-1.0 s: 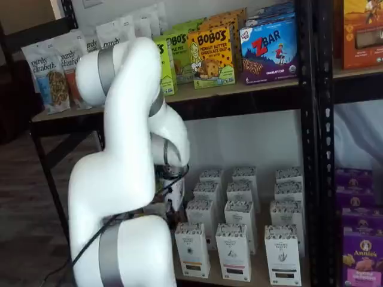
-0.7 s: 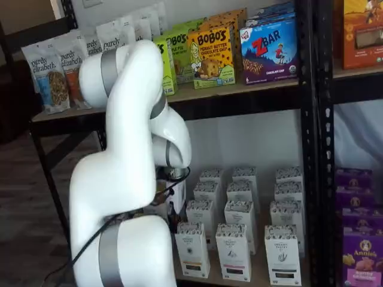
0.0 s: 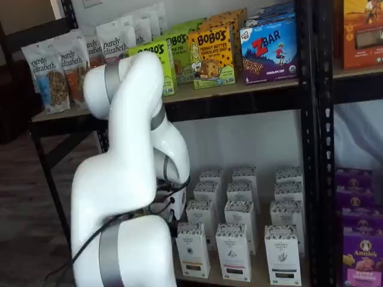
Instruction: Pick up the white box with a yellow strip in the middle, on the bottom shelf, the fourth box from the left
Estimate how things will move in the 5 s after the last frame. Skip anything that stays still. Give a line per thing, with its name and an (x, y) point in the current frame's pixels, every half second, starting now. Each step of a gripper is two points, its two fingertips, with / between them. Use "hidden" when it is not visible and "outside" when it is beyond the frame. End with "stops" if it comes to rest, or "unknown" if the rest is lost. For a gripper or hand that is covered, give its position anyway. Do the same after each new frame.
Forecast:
gripper: (174, 230)/(181, 212) (177, 230)/(183, 211) (182, 230)/(188, 213) (187, 231)/(192, 213) (189, 232)/(194, 216) (188, 235)/(194, 219) (188, 237)/(193, 221) (188, 238)/(193, 222) stops

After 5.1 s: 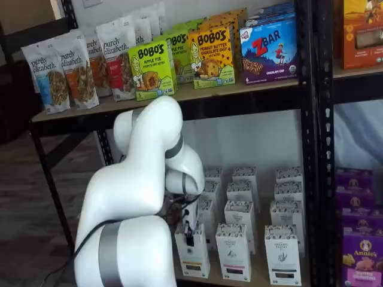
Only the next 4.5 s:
white box with yellow strip: (193, 250) (192, 250) (192, 251) (190, 253) (188, 255) (184, 260) (182, 261) (180, 262) (178, 262) (176, 261)
gripper: (191, 238)/(195, 224) (190, 238)/(194, 225) (189, 237)/(193, 227) (188, 238)/(191, 228) (185, 242)/(188, 231) (180, 246)/(184, 235) (178, 247)/(182, 235) (174, 247)/(179, 235) (172, 246)/(177, 234) (169, 246)/(174, 233)

